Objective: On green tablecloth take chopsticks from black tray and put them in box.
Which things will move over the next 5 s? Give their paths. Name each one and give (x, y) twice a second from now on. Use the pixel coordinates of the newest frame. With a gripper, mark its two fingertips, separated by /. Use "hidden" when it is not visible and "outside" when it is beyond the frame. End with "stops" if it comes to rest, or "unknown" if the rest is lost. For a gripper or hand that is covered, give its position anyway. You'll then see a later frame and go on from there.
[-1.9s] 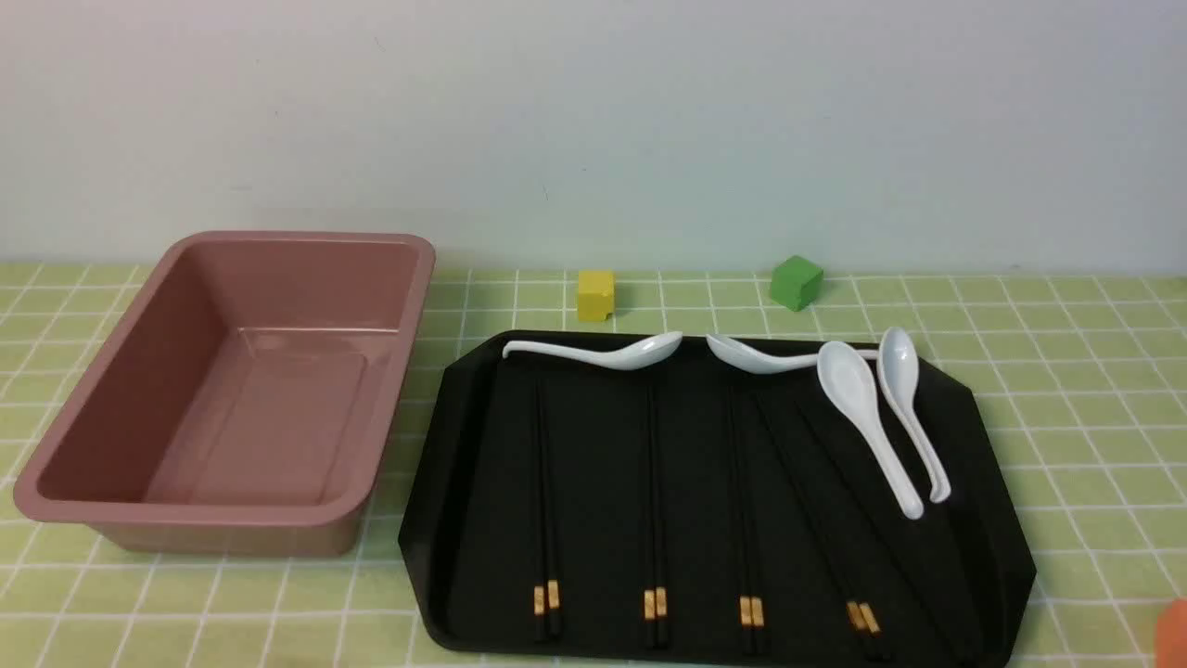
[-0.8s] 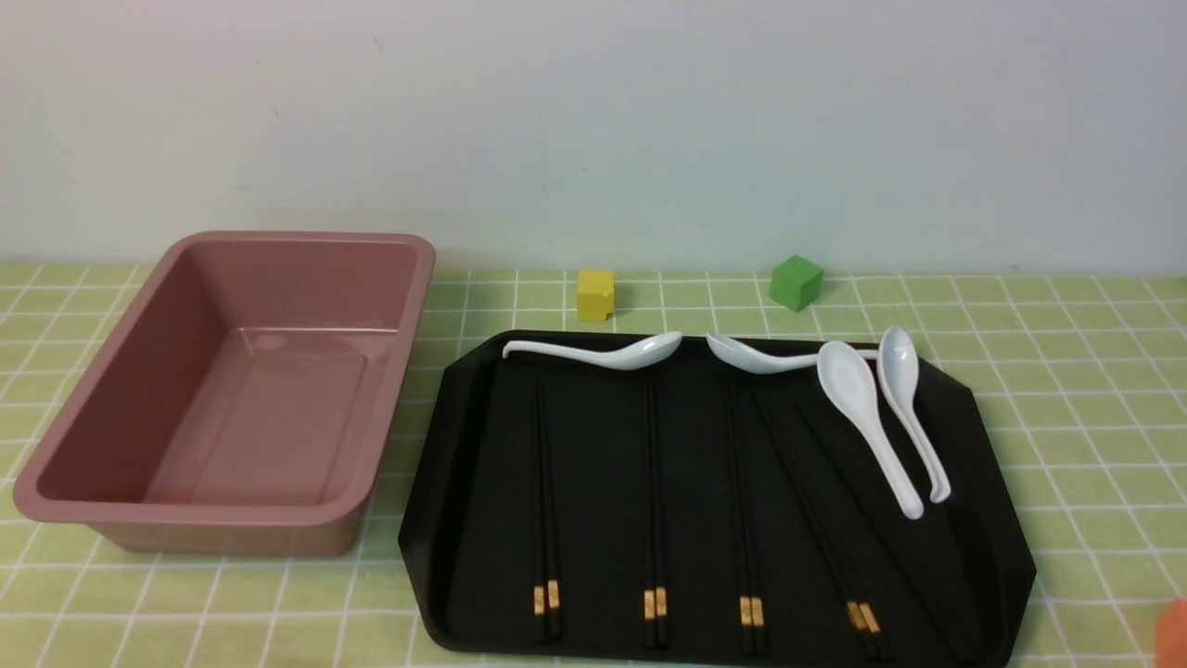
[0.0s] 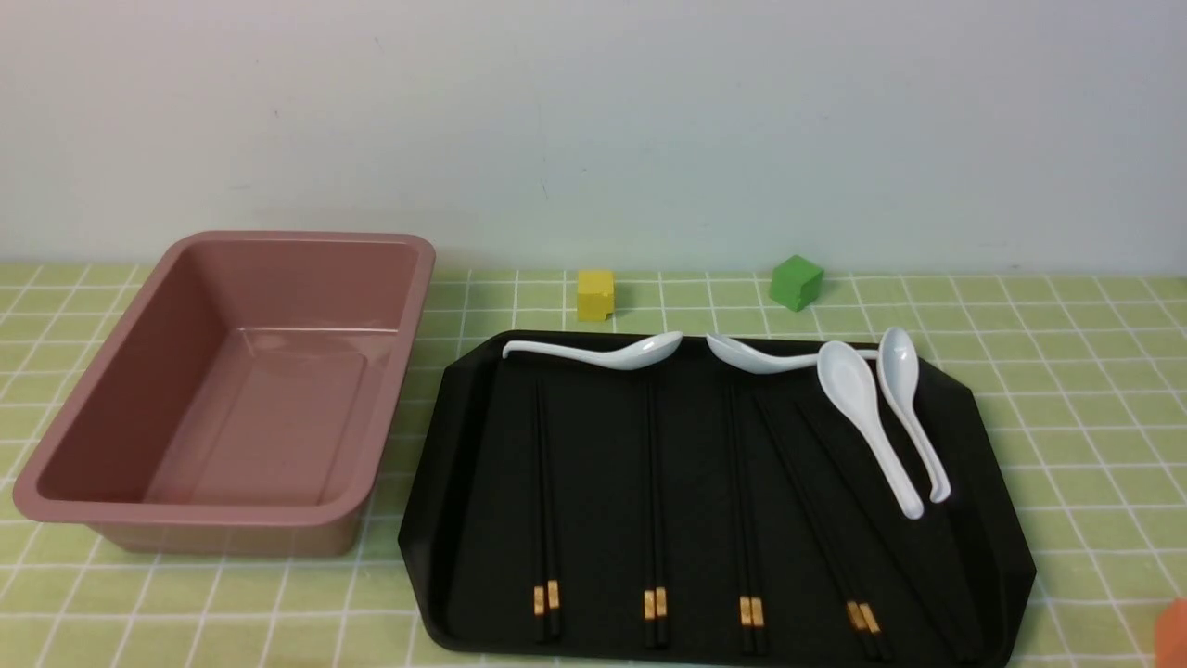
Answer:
pair of black chopsticks with gold bands: (545, 510) (545, 510) (545, 510) (545, 510) (545, 510) (545, 510) (545, 510) (470, 307) (237, 320) (210, 347) (229, 393)
robot's left gripper: outside outside (295, 614)/(295, 614) (470, 571)/(470, 571) (524, 509)/(561, 507) (525, 523)/(568, 522) (529, 533)/(567, 531) (525, 354)/(543, 353) (172, 331)/(191, 328) (198, 363)/(217, 364) (154, 318)/(180, 319)

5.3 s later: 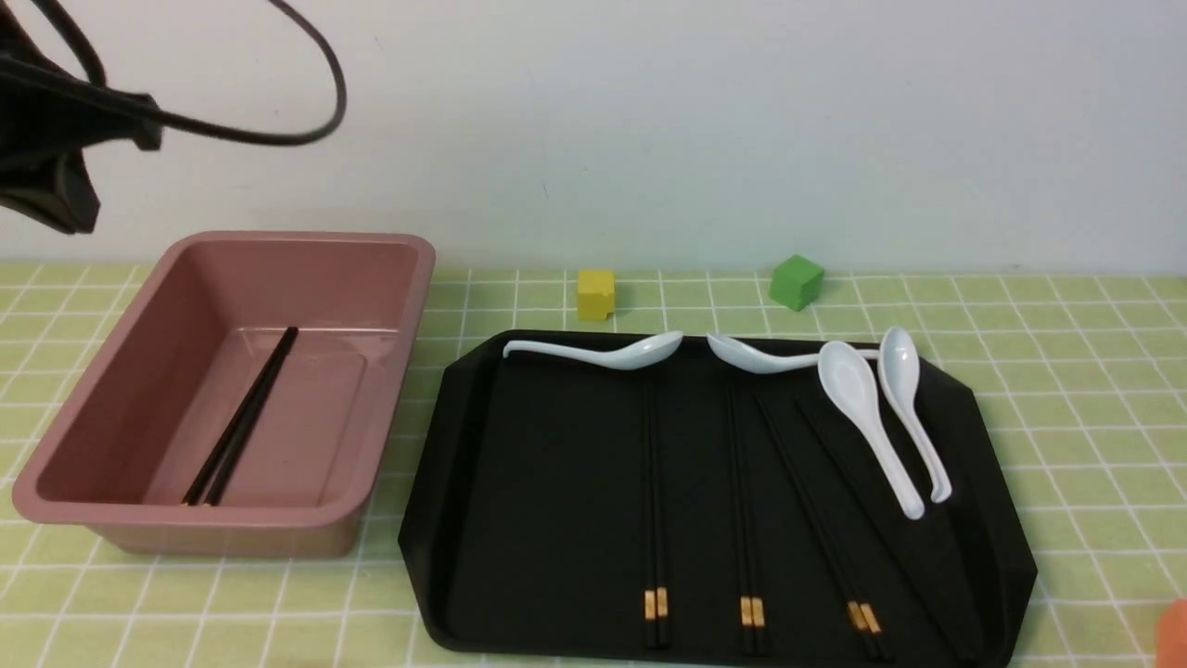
robot's left gripper: (86, 227)/(86, 227) (68, 422)/(68, 422) (13, 479)/(13, 479) outside outside outside outside outside stops

